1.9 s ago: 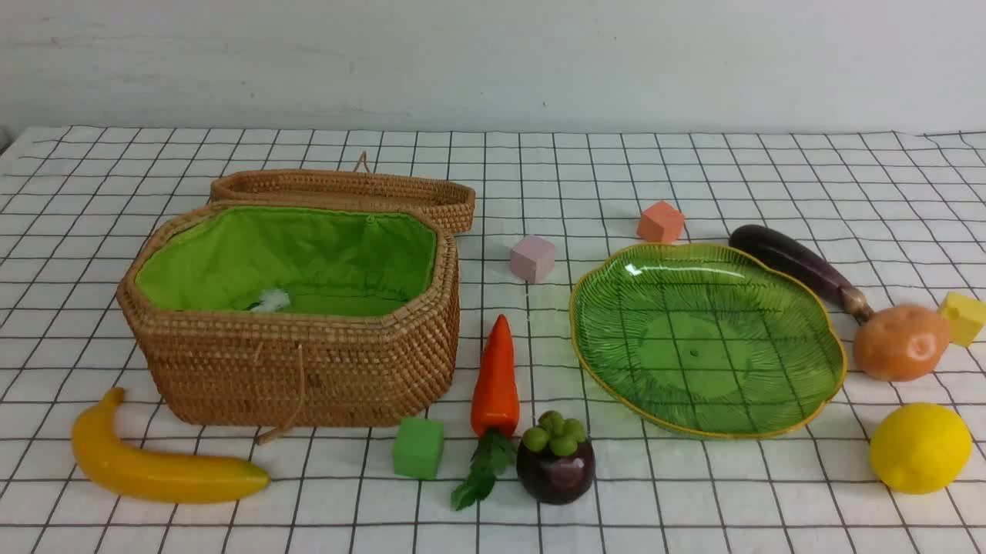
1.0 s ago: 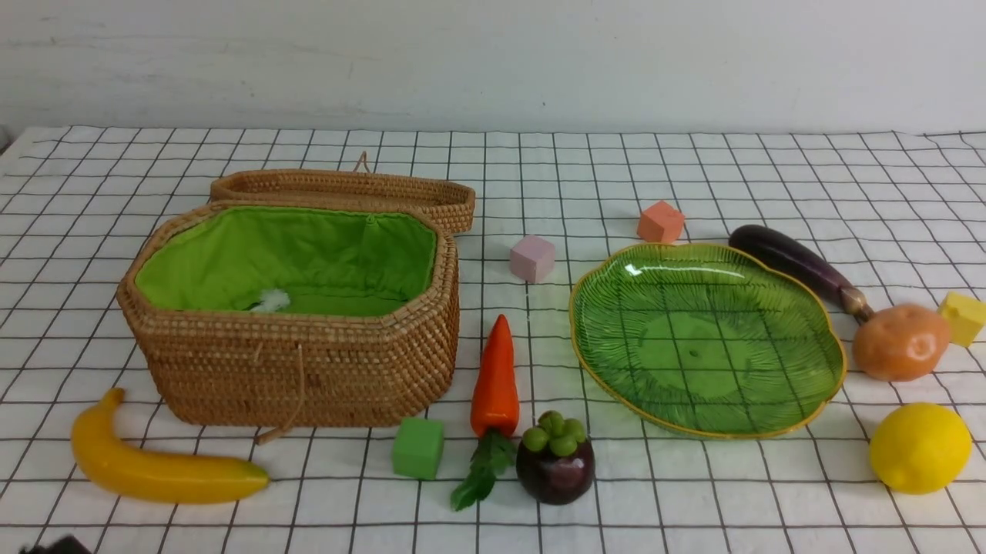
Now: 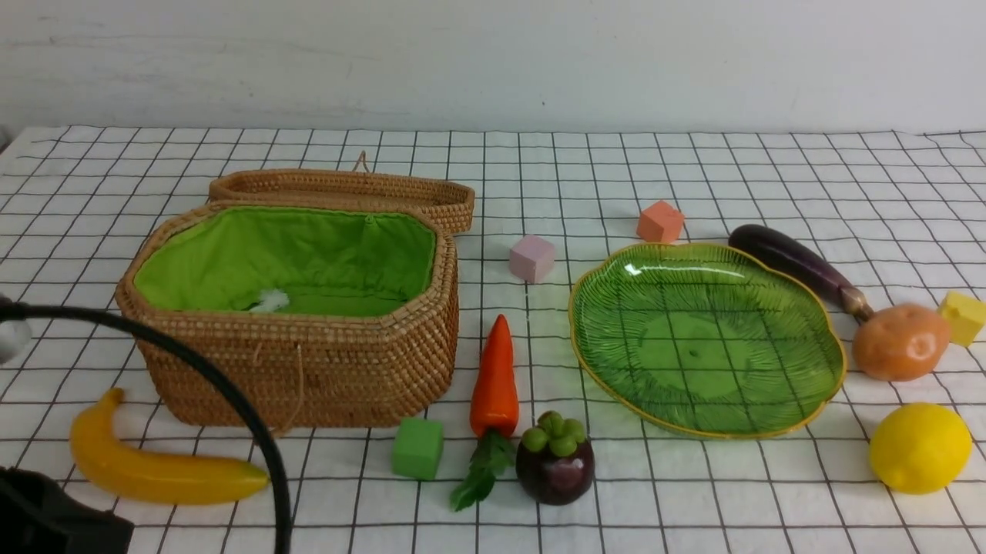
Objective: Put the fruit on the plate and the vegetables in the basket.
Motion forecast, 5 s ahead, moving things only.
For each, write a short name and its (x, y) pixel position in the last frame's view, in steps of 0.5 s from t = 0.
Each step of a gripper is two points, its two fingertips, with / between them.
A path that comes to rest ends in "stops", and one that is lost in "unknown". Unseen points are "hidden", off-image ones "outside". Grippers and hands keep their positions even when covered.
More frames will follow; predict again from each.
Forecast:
yellow banana: (162, 466) (162, 466) (162, 466) (162, 466) (156, 474) (126, 512) (259, 488) (662, 349) (716, 339) (693, 352) (703, 351)
robot's left gripper: (112, 545)/(112, 545) (144, 545)/(144, 545) outside (142, 520)/(142, 520) (177, 444)/(179, 503) (184, 481)/(179, 527) (208, 514)/outside (691, 319)/(722, 359) (738, 318)/(751, 354) (722, 317)/(747, 375) (700, 213)/(730, 230)

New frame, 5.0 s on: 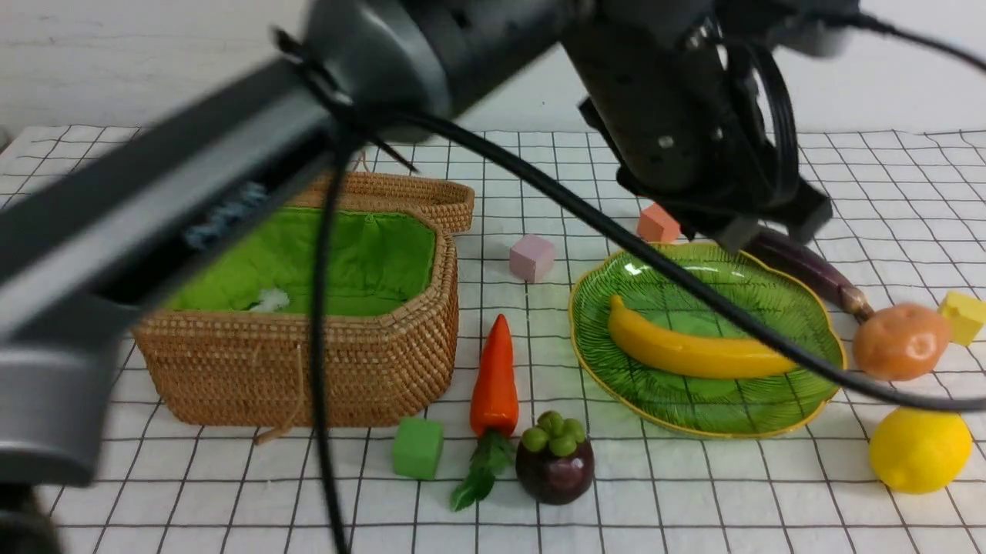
orange carrot with green leaves: (493, 408) (493, 408) (493, 408) (498, 414) (553, 365) (450, 224) (294, 213) (282, 292) hidden hidden hidden
dark purple mangosteen: (555, 463) (555, 463) (555, 463) (553, 468) (558, 466) (554, 466) (553, 466) (553, 466) (553, 466) (553, 466) (572, 443)
robot's left gripper: (700, 213)/(730, 230) (548, 389)/(552, 391) (495, 368)/(538, 389) (484, 394)/(527, 411) (506, 357)/(548, 373) (550, 193)/(593, 237) (253, 200)/(261, 245) (267, 187)/(288, 259) (491, 366)/(491, 366) (551, 404)/(597, 485) (537, 444)/(569, 518)

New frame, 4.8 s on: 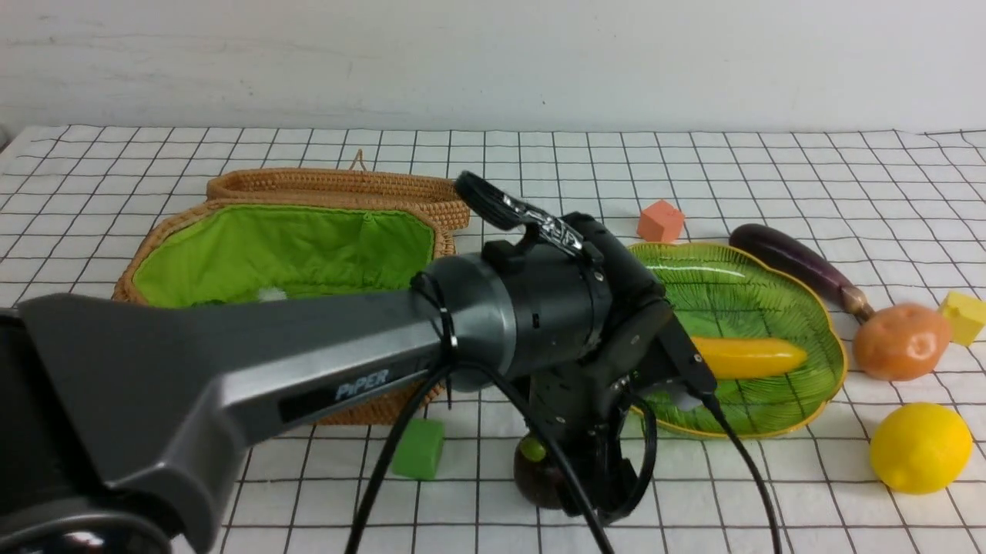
dark purple mangosteen: (553, 466) (601, 409) (650, 352) (682, 304) (652, 290) (639, 285) stops
yellow lemon: (920, 448) (920, 448) (920, 448) (920, 448) (920, 448) (920, 448) (920, 448) (919, 443) (920, 440) (874, 398) (752, 285)
robot's left gripper: (547, 419)/(583, 498) (541, 431)/(571, 500) (719, 223)/(776, 270) (698, 250)/(757, 301) (677, 177)/(687, 181) (318, 329)/(318, 329) (20, 507)/(20, 507) (188, 519)/(188, 519) (220, 511)/(220, 511) (220, 508)/(220, 508) (214, 407)/(214, 407)
robot's right gripper: outside outside outside outside outside (914, 434)/(948, 431) outside (888, 413)/(970, 456) (869, 420)/(945, 457) (895, 366)/(974, 399) (713, 261)/(776, 264)

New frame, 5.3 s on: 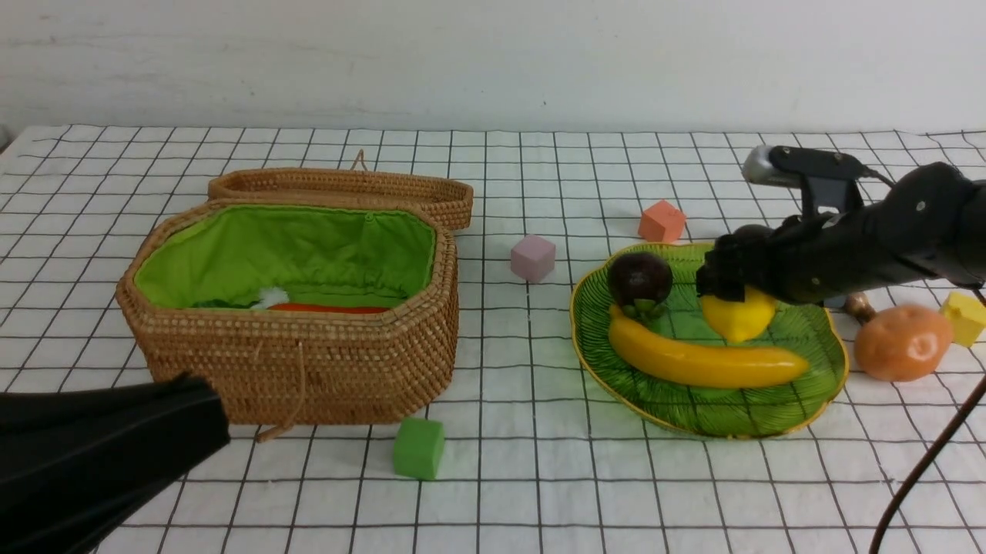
yellow lemon: (738, 305) (744, 297) (750, 312) (749, 319) (703, 277) stops
orange-brown potato: (901, 342) (901, 342) (901, 342) (901, 342) (901, 342) (901, 342) (901, 343) (848, 313) (719, 231) (575, 232) (422, 287)
robot's left gripper: (218, 412)/(218, 412) (218, 412)/(218, 412) (218, 414)/(218, 414) (218, 414)/(218, 414) (218, 414)/(218, 414) (277, 444)/(277, 444) (309, 457)/(309, 457) (317, 466)/(317, 466) (276, 422)/(277, 423) (86, 356)/(87, 357) (88, 358)/(90, 358)
robot's right gripper: (700, 283)/(763, 286) (703, 273)/(769, 274) (709, 290)/(771, 286) (708, 296)/(775, 286) (728, 275)/(778, 268) (901, 306)/(924, 315) (878, 307)/(945, 350) (861, 335)/(916, 367) (857, 237)/(919, 264) (307, 147)/(369, 129) (257, 151)/(324, 118)

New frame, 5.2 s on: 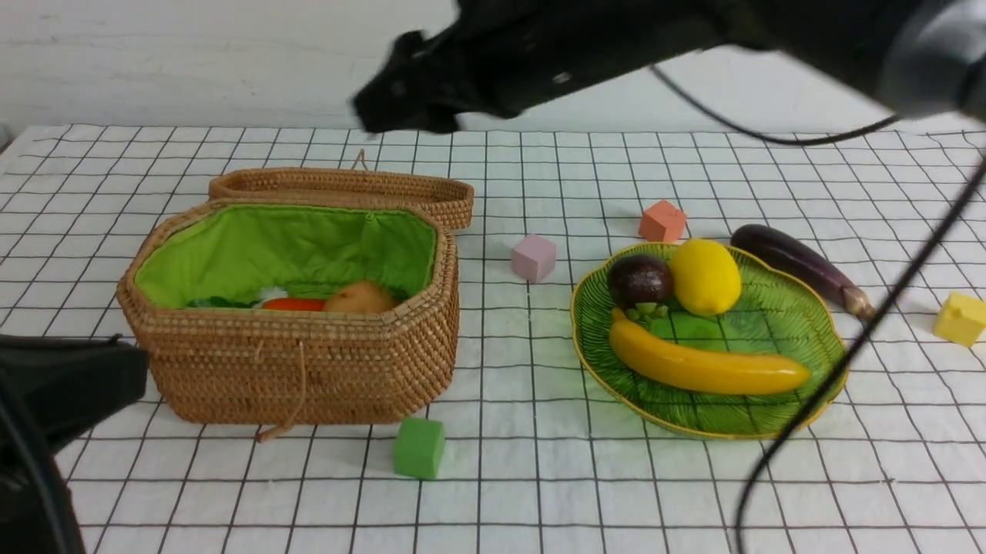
purple eggplant: (800, 266) (800, 266) (800, 266) (815, 214) (830, 161) (709, 174) (496, 230) (326, 276) (332, 276) stops
robot's left gripper: (136, 369)/(137, 370) (276, 446)/(277, 447) (284, 424)/(285, 426) (284, 418)/(285, 420) (278, 411)/(278, 412) outside outside outside (57, 515)/(59, 518) outside outside
robot's right gripper: (398, 106)/(440, 96) (922, 195)/(929, 195) (853, 310)/(889, 299) (826, 306)/(855, 295) (841, 289)/(862, 284) (611, 127)/(629, 115) (309, 243)/(329, 214) (452, 158)/(506, 107) (938, 326)/(940, 325) outside outside

